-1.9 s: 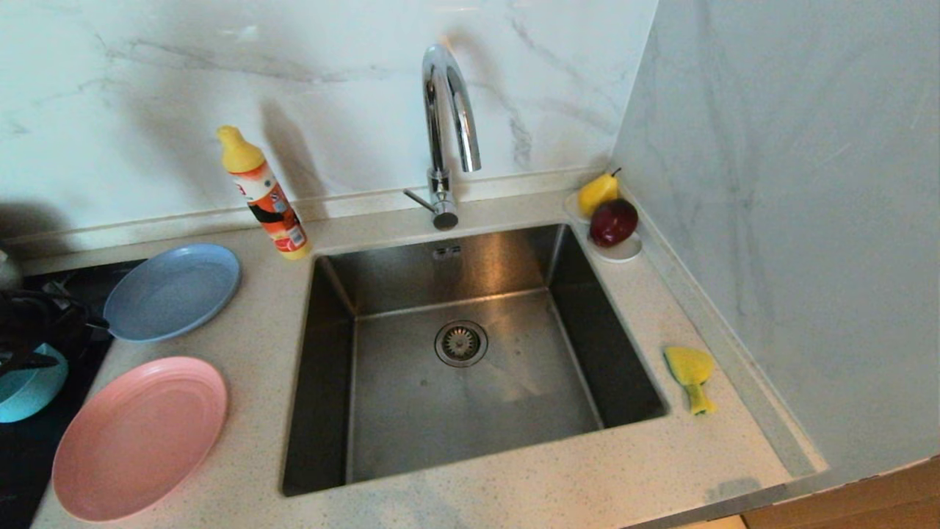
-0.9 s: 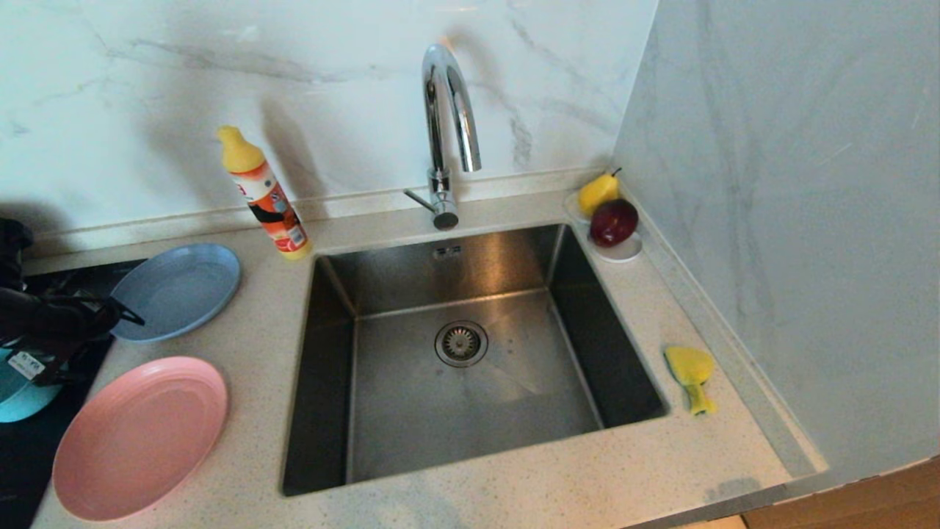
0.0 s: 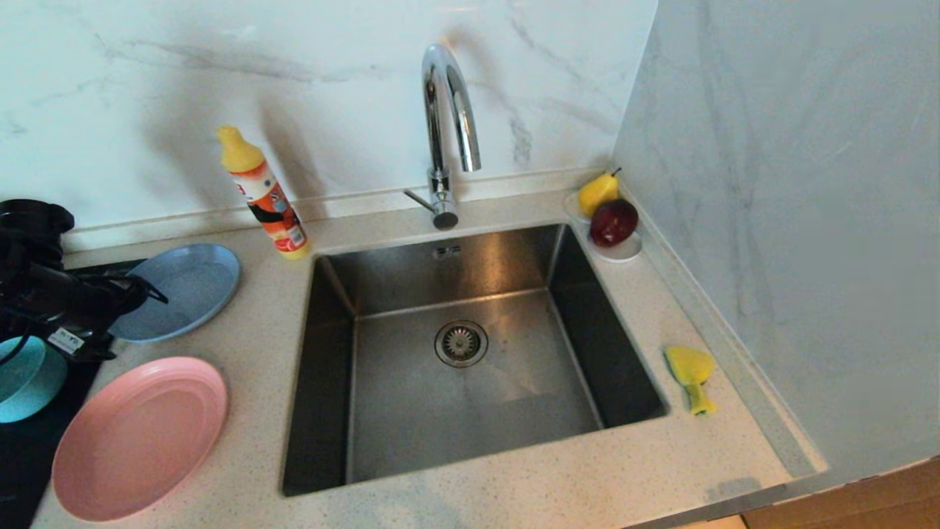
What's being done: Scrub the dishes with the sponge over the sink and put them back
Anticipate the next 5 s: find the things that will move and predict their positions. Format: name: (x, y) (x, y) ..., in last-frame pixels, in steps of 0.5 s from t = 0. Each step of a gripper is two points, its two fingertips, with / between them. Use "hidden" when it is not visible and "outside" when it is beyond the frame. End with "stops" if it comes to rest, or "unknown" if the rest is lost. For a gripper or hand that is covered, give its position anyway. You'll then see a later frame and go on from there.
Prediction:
blue plate: (172, 292) (172, 292) (172, 291) (175, 283) (177, 274) (173, 262) (158, 248) (148, 296) (135, 347) (145, 361) (150, 372)
robot's left gripper: (110, 356)/(160, 301) (105, 360)/(158, 306) (110, 353)/(158, 303) (126, 328)/(138, 317) (128, 317)/(129, 316) (105, 282)/(106, 281) (84, 276)/(85, 275) (66, 323)/(67, 322) (32, 379)/(33, 379) (49, 399)/(50, 398) (65, 412)/(66, 412)

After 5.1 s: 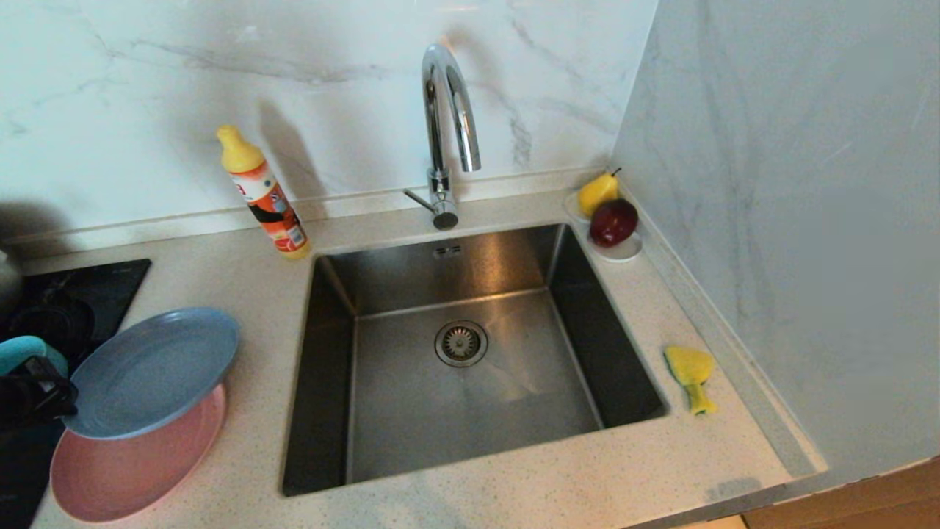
blue plate: (150, 373) (144, 380) (141, 395) (124, 419) (134, 445) (139, 445) (147, 441) stops
robot's left gripper: (65, 416)/(66, 415) (61, 431)/(62, 430) (51, 441)/(52, 441) (23, 470)/(24, 469) (35, 498)/(36, 497) (38, 508)/(53, 496) (3, 496)/(60, 446) outside/(11, 379) outside outside outside

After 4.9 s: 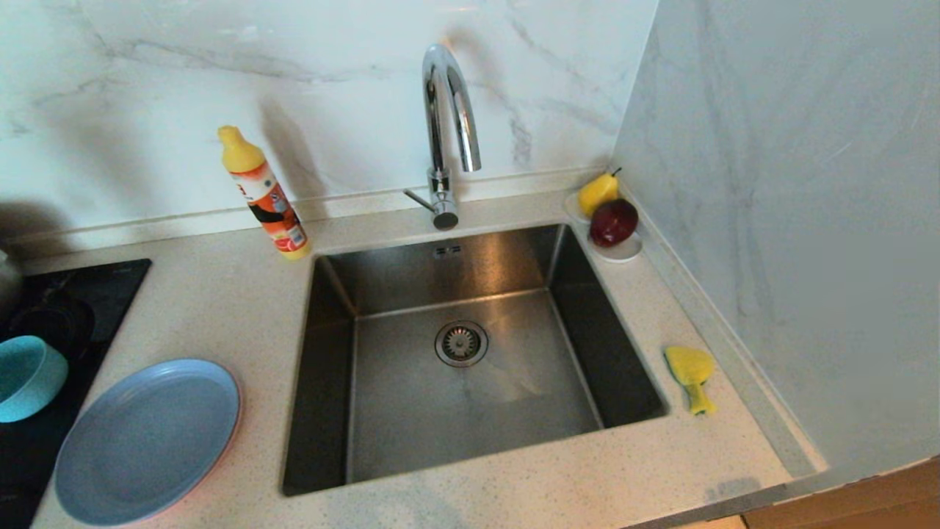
teal bowl: (19, 379) (23, 374) (27, 368) (27, 368) (25, 370) (20, 374) (7, 383) (2, 370) (18, 345) (89, 344) (132, 368)
robot's left gripper: outside outside outside outside outside outside outside outside outside (52, 356)/(53, 356) (95, 402)/(96, 402)

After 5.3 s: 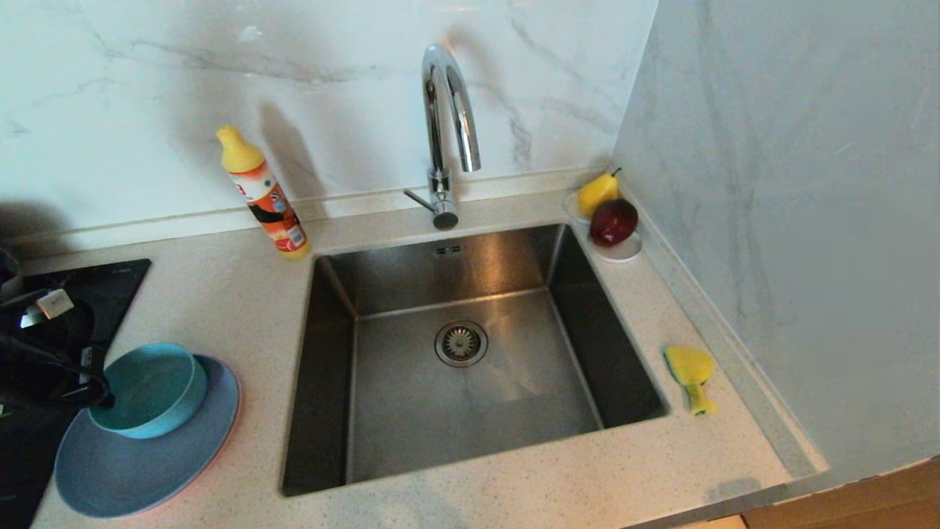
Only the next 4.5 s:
robot's left gripper: (105, 402)/(106, 402) (104, 393)/(105, 393) (103, 405)/(104, 404) (74, 402)/(126, 385) (38, 319)/(89, 303) (30, 202)/(31, 201) (67, 206)/(68, 206) (4, 417)/(5, 418) outside outside

